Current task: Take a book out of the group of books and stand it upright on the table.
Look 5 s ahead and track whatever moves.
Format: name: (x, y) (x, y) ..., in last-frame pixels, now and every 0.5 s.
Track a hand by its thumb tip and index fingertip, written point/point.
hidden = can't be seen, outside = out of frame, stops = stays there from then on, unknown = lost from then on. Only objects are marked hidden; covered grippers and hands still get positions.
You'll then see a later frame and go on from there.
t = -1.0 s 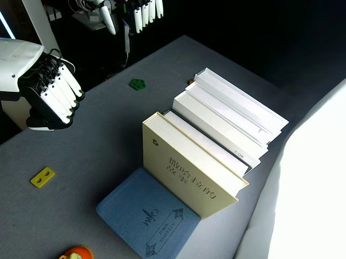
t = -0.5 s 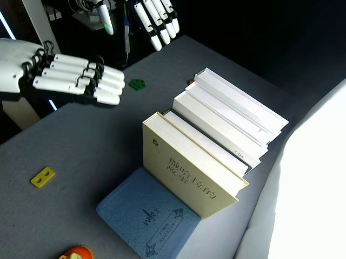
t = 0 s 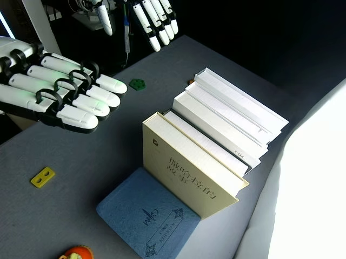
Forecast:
black hardcover book: (197, 156) (197, 156) (197, 156) (197, 156) (197, 156) (189, 150) (174, 140) (165, 136) (157, 135) (157, 139) (158, 143)
left robot hand: (32, 108)/(125, 88) (44, 112)/(161, 84) (52, 115)/(166, 93) (61, 119)/(172, 101) (69, 122)/(177, 110) (55, 118)/(162, 92) (38, 107)/(146, 79) (27, 104)/(136, 74) (21, 108)/(130, 80) (16, 117)/(126, 92) (12, 127)/(123, 107)

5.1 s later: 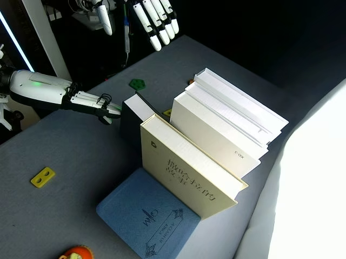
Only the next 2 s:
left robot hand: (11, 129)/(122, 110) (3, 114)/(111, 98) (2, 104)/(99, 94) (30, 113)/(91, 91) (50, 121)/(86, 89)
right robot hand: (110, 34)/(158, 50) (110, 34)/(158, 50) (112, 34)/(151, 49) (114, 33)/(143, 39) (115, 33)/(139, 32)

